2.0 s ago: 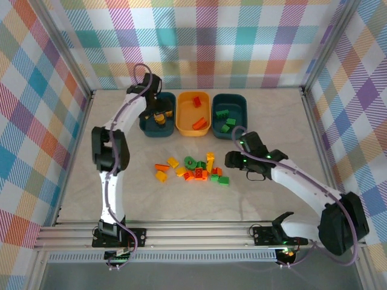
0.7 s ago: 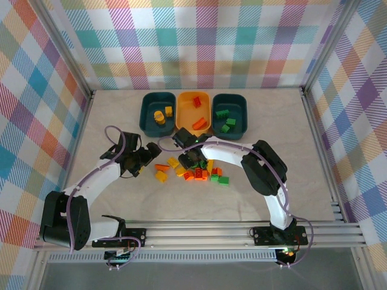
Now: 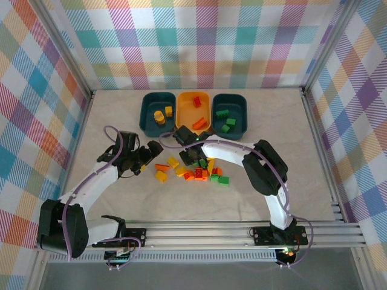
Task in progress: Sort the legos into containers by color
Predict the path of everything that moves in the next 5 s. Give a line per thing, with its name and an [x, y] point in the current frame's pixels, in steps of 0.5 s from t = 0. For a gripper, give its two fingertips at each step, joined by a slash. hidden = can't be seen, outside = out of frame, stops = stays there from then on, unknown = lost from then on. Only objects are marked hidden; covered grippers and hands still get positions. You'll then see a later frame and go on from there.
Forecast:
round green lego: [193, 163] hidden hidden [236, 129] stops
sloped yellow lego: [173, 163] [173, 163] [173, 163] [173, 163] hidden [172, 168] [172, 168] [172, 168] [172, 168] [168, 152] [159, 124]
robot's left gripper: [146, 164]/[160, 150] [158, 169]/[173, 158] [163, 166]/[179, 155] [174, 164]/[185, 156] [174, 163]/[186, 153] [171, 166]/[184, 157] [168, 167]/[182, 159] [169, 155]/[182, 155] [168, 162]/[179, 163] [170, 162]/[176, 163] [153, 115]/[159, 113]
robot's right gripper: [188, 158]/[195, 154] [223, 114]/[231, 114] [229, 121]/[242, 123] [233, 144]/[246, 146] [235, 142]/[248, 145] [233, 145]/[246, 147] stops

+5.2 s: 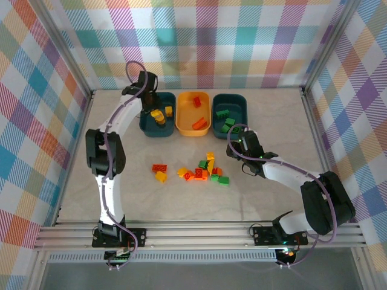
sloped yellow lego: [155, 113] [157, 129] [156, 128] [156, 128] [156, 128] [156, 128] [155, 128] [153, 128] stops
square yellow lego: [210, 156] [210, 156] hidden hidden hidden hidden [162, 123] [164, 123] stops
robot's left gripper: [151, 108]/[156, 105] [152, 118]/[166, 111] [141, 158]/[157, 146] [138, 171]/[153, 158] [134, 175]/[149, 162] [132, 188]/[146, 174] [136, 191]/[151, 177] [122, 191]/[132, 172] [126, 193]/[131, 172] stops
robot's right gripper: [231, 147]/[244, 149] [225, 148]/[239, 149] [204, 154]/[218, 151] [206, 155]/[213, 154] [206, 146]/[212, 145] [168, 115]/[174, 114] [157, 115]/[168, 112] [154, 158]/[165, 148] [151, 171]/[161, 159] [158, 163]/[166, 154] [164, 162]/[169, 157]

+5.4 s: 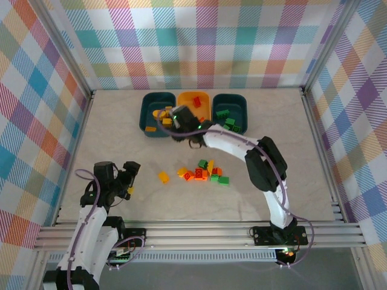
long orange lego: hidden [196, 120] [186, 124] stops
small green lego: [214, 177] [214, 177] [214, 177] hidden hidden hidden hidden [220, 121] [220, 124] stops
robot's left gripper: [134, 186]/[140, 168] [154, 184]/[168, 171] [152, 175]/[167, 163] [153, 180]/[169, 168] [152, 180]/[168, 169] [152, 182]/[168, 170] [162, 177]/[179, 168] [163, 178]/[180, 169] [157, 174]/[175, 166] [157, 177]/[175, 169] [157, 178]/[175, 169]
robot's right gripper: [175, 131]/[180, 128] [189, 109]/[200, 108] [200, 133]/[214, 130] [214, 177]/[230, 174] [211, 176]/[221, 174] [213, 172]/[219, 171] [226, 119]/[231, 119] [222, 111]/[234, 113] [216, 171]/[232, 168] [218, 181]/[232, 180] [223, 175]/[231, 174]

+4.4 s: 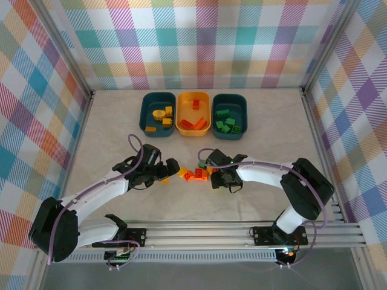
chunky yellow lego: [164, 177] [164, 177] [164, 177] [164, 177] [164, 178] [164, 178] [161, 168] [158, 133] [155, 123] stops
robot's left gripper: [158, 177]/[176, 168] [157, 178]/[175, 169] [158, 175]/[177, 166] [143, 181]/[161, 170] [138, 182]/[154, 169] [156, 183]/[169, 173] [161, 178]/[166, 174] [157, 127]/[162, 124] [154, 122]/[168, 112] [170, 157]/[186, 156] [169, 167]/[183, 170]
robot's right gripper: [217, 183]/[233, 180] [222, 178]/[231, 177] [230, 139]/[238, 139] [223, 114]/[236, 115] [220, 134]/[236, 134] [227, 151]/[242, 151] [228, 149]/[242, 149] stops

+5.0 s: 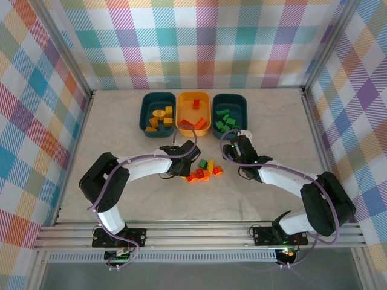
small yellow lego: [184, 175] hidden hidden hidden hidden hidden hidden [163, 128] stops
small sloped orange lego: [192, 178] [196, 180] [199, 183] [203, 185] [209, 186] [213, 186] stops
robot's left gripper: [169, 167]/[183, 169] [171, 174]/[186, 177] [175, 175]/[191, 179] [182, 175]/[195, 179] [180, 176]/[191, 179] [176, 172]/[182, 173] [152, 115]/[157, 113] [146, 118]/[164, 110] [140, 179]/[157, 168] [139, 182]/[154, 171] [139, 183]/[155, 171]
robot's right gripper: [227, 148]/[242, 150] [226, 150]/[241, 151] [226, 150]/[241, 151] [226, 150]/[241, 151] [226, 150]/[241, 151] [226, 150]/[240, 151] [226, 150]/[241, 151] [224, 150]/[239, 150] [206, 157]/[218, 155] [208, 160]/[216, 158] [209, 158]/[214, 157]

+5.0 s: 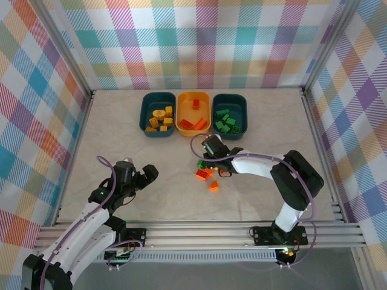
long yellow lego: [213, 164] hidden [162, 120] [162, 123] [162, 126] stops
square green lego: [202, 164] [202, 164] [202, 164] hidden hidden hidden hidden hidden hidden [224, 110] [224, 110]
robot's left gripper: [139, 183]/[154, 171] [136, 190]/[150, 176] [139, 192]/[153, 177] [142, 190]/[156, 175] [161, 182]/[177, 171] [159, 179]/[175, 169] [158, 181]/[174, 171] [160, 183]/[176, 173] [185, 179]/[205, 180] [188, 177]/[204, 183] [195, 177]/[204, 182]
robot's right gripper: [209, 158]/[214, 157] [177, 124]/[182, 123] [156, 110]/[162, 109] [171, 121]/[181, 119] [196, 166]/[208, 160] [195, 166]/[206, 158] [199, 164]/[207, 160] [201, 149]/[207, 147] [221, 111]/[232, 111] [225, 136]/[239, 137] [232, 149]/[246, 151]

